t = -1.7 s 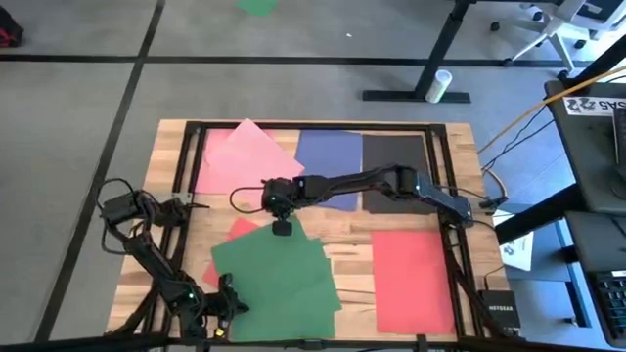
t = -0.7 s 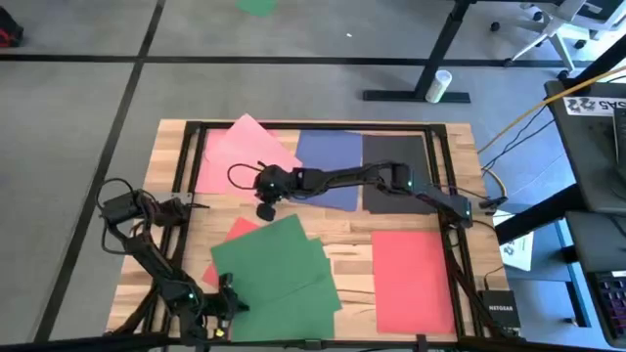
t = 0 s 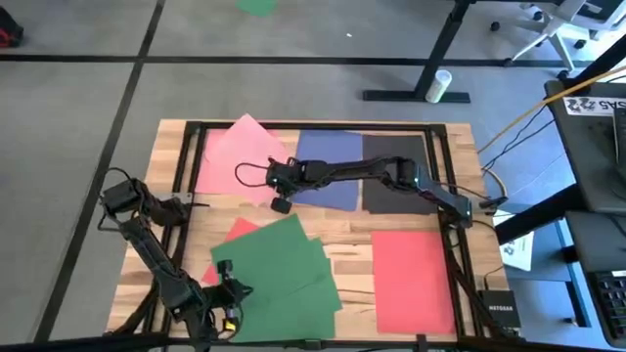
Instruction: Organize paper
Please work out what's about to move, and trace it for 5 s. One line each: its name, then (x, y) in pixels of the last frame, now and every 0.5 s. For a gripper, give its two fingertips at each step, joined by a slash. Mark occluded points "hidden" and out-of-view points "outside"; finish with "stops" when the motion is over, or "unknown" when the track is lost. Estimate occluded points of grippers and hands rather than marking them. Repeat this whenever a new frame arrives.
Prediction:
left gripper: (253, 290)/(239, 326) (249, 273)/(242, 295) (246, 259)/(246, 270) (246, 260)/(247, 268) (247, 259)/(248, 266) (250, 257)/(251, 263) (249, 254)/(250, 260) (249, 251)/(250, 256) (244, 248)/(245, 253) (244, 245)/(240, 252) (247, 242)/(238, 252)
right gripper: (274, 182)/(272, 187) (272, 181)/(270, 186) (270, 180)/(269, 185) (268, 181)/(267, 186) (271, 176)/(270, 181) (277, 182)/(275, 187) (275, 209)/(274, 215) (274, 237)/(274, 243) (274, 242)/(274, 248) stops

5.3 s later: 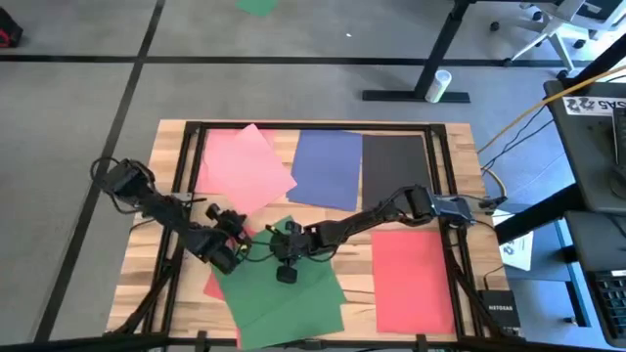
left gripper: (250, 240)/(245, 253) (249, 237)/(244, 248) (240, 242)/(233, 252) (242, 239)/(238, 247) (243, 238)/(239, 245) (237, 233)/(236, 239) (237, 231)/(236, 237) (240, 229)/(239, 236) (243, 228)/(242, 235) (242, 227)/(241, 234) (237, 233)/(235, 239)

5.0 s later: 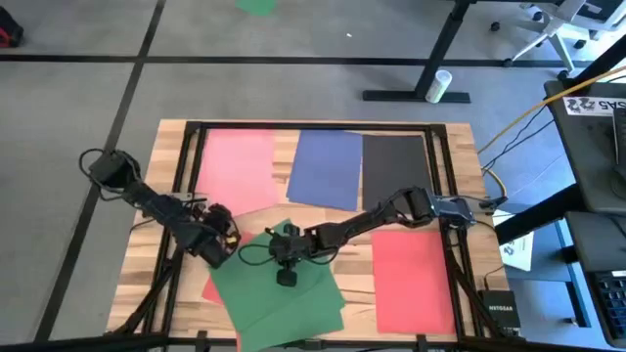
pink paper sheet: (238, 174) (235, 181) (233, 187) (233, 187) (233, 187) (233, 187) (233, 187) (234, 188) (238, 188) (235, 186) (234, 183)
left gripper: (237, 233)/(235, 239) (230, 243)/(228, 249) (234, 248)/(232, 255) (231, 250)/(229, 256) (228, 251)/(226, 257) (227, 250)/(224, 257) (226, 250)/(223, 257) (227, 244)/(225, 250) (230, 240)/(227, 248) (236, 240)/(230, 248) (243, 248)/(234, 256)
right gripper: (273, 245)/(273, 251) (271, 246)/(271, 252) (270, 245)/(270, 251) (268, 220)/(267, 226) (267, 210)/(266, 216) (266, 216)/(265, 222) (266, 218)/(265, 224) (265, 220)/(264, 226) (266, 222)/(265, 228) (266, 216)/(265, 222) (266, 209)/(265, 215)

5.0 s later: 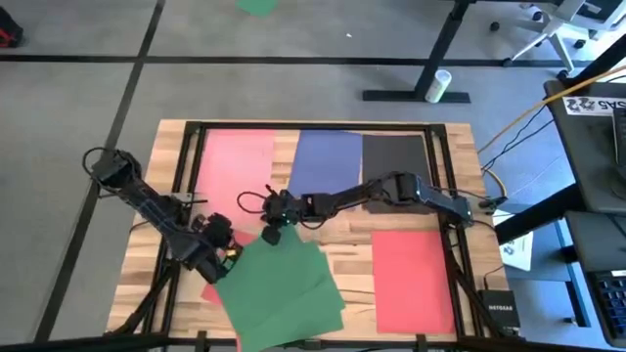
pink paper sheet: (234, 183) (234, 175) stops
left gripper: (243, 248)/(234, 256) (244, 247)/(230, 280) (238, 253)/(228, 270) (238, 247)/(232, 254) (237, 235)/(234, 241) (236, 230)/(234, 236) (238, 223)/(237, 229) (243, 217)/(242, 223) (248, 218)/(247, 224) (255, 215)/(253, 221) (256, 211)/(254, 217)
right gripper: (266, 209)/(265, 215) (264, 202)/(263, 208) (265, 205)/(264, 211) (264, 208)/(263, 214) (267, 212)/(267, 218) (273, 221)/(273, 227) (275, 224)/(275, 230) stops

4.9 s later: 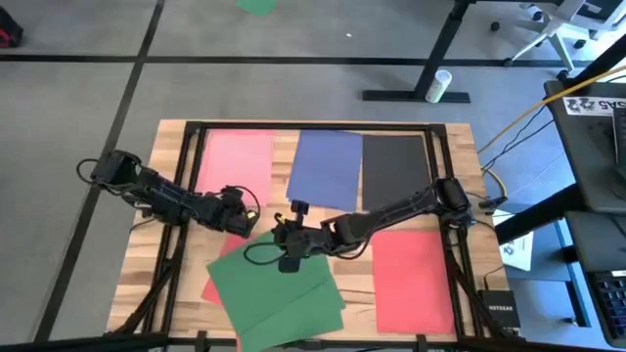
left gripper: (255, 212)/(253, 218) (259, 206)/(257, 212) (257, 208)/(255, 214) (256, 210)/(254, 216) (254, 215)/(252, 221) (252, 222)/(250, 227) (250, 228)/(248, 234) (250, 242)/(245, 259) (254, 252)/(240, 274) (255, 255)/(238, 279) (255, 255)/(238, 279)
right gripper: (276, 226)/(276, 232) (276, 226)/(276, 232) (276, 225)/(276, 231) (277, 223)/(276, 230) (277, 223)/(276, 229) (277, 223)/(276, 229) (277, 223)/(276, 228) (290, 269)/(290, 274) (298, 286)/(298, 291) stops

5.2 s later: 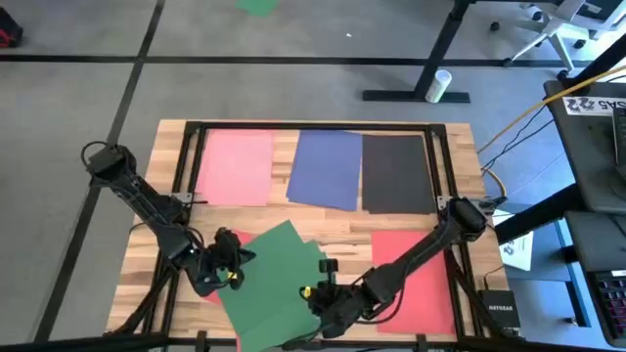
right gripper: (300, 289)/(300, 294) (300, 290)/(300, 295) (300, 290)/(300, 295) (301, 290)/(301, 295) (301, 290)/(301, 295) (303, 291)/(303, 296) (306, 293)/(306, 298) (309, 295)/(309, 299) (319, 316)/(319, 321) (323, 331)/(323, 336) (321, 329)/(321, 334)

